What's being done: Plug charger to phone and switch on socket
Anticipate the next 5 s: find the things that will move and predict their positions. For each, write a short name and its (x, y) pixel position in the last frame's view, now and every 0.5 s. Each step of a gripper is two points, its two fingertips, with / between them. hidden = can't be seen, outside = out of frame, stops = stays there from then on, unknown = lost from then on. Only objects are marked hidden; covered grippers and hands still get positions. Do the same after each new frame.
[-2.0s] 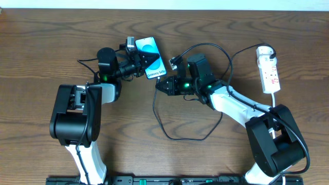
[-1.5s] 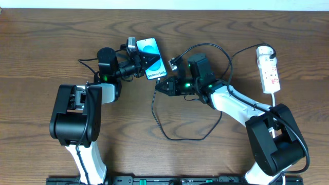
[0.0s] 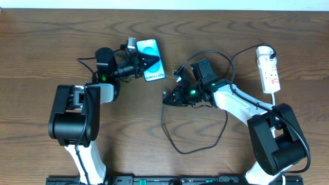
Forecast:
Galaxy phone with blue screen: (151, 60) (144, 59) stops
black charger cable: (225, 125) (236, 127) stops
robot's left gripper: (157, 58)/(157, 57) (150, 57)/(150, 56) stops
robot's right gripper: (165, 102)/(165, 102) (181, 107)/(181, 107) (185, 105)/(197, 104) (183, 100)/(199, 96) (180, 103)/(192, 100) (182, 107)/(191, 106) (184, 108)/(192, 107) (185, 111)/(191, 110) (184, 110)/(189, 110) (186, 106)/(189, 106) (184, 105)/(184, 105)

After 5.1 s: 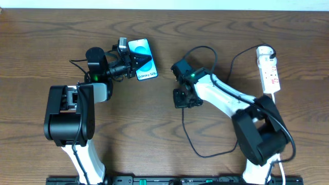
black charger cable: (239, 127) (229, 125) (227, 124) (225, 124) (224, 124) (223, 124) (223, 124) stops
robot's right gripper: (180, 103)/(180, 103) (160, 94)/(160, 94) (161, 90)/(161, 90) (156, 91)/(156, 91) (153, 94)/(153, 94) (153, 93)/(153, 93) (153, 92)/(153, 92) (153, 90)/(153, 90) stops

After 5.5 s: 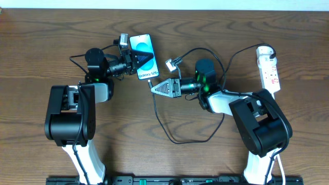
Galaxy phone with blue screen: (144, 57) (144, 57) (144, 57) (143, 55) (139, 52) (138, 51) (138, 51) (139, 51) (140, 51) stops
robot's left gripper: (152, 55)/(152, 54) (152, 55)/(152, 54) (152, 55)/(152, 54) (152, 53)/(152, 53) (147, 49)/(147, 49) (146, 48)/(146, 48) (146, 48)/(146, 47) (146, 47)/(146, 47) (148, 48)/(148, 48) stops
robot's right gripper: (152, 90)/(152, 90) (152, 90)/(152, 90) (153, 89)/(153, 89) (153, 87)/(153, 87) (156, 84)/(156, 84) (162, 77)/(162, 77) (160, 82)/(160, 82) (156, 87)/(156, 87) (154, 87)/(154, 87) (152, 88)/(152, 88) (151, 86)/(151, 86)

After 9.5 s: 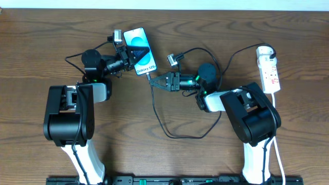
Galaxy phone with blue screen: (140, 51) (139, 51) (140, 51) (140, 51) (140, 51) (142, 56) (143, 63) (144, 67) (145, 69) (145, 70) (144, 72)
robot's left gripper: (149, 49)/(149, 49) (148, 48)/(148, 48) (149, 49)/(149, 49) (150, 50)/(150, 49) (150, 50)/(150, 49) (153, 55)/(153, 55) (151, 60)/(151, 60) (154, 72)/(154, 72) (152, 69)/(152, 69) (152, 71)/(153, 70) (149, 74)/(157, 64)
robot's right gripper: (151, 82)/(151, 82) (150, 81)/(150, 81) (150, 80)/(150, 80) (149, 80)/(149, 80) (149, 80)/(149, 80) (149, 80)/(149, 77) (157, 77)/(157, 78) (171, 67)/(175, 71) (175, 70)/(185, 73) (179, 72)/(193, 74) (184, 76)/(200, 78)

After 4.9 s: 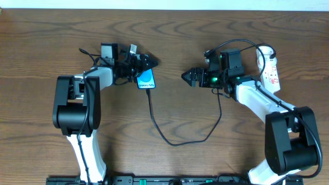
Galaxy phone with blue screen: (145, 71) (138, 75) (134, 77) stops
robot's left gripper: (150, 73)/(157, 64) (133, 79)/(147, 68) (115, 85)/(133, 75) (97, 63)/(120, 53) (98, 61)/(122, 53) stops
robot's right gripper: (183, 76)/(198, 77) (189, 75)/(208, 75) (193, 75)/(214, 75) (225, 63)/(227, 63) (266, 69)/(266, 69) (275, 71)/(275, 71) (278, 70)/(278, 70) (276, 67)/(276, 67) (276, 66)/(276, 66) (274, 67)/(274, 67) (268, 71)/(268, 71)

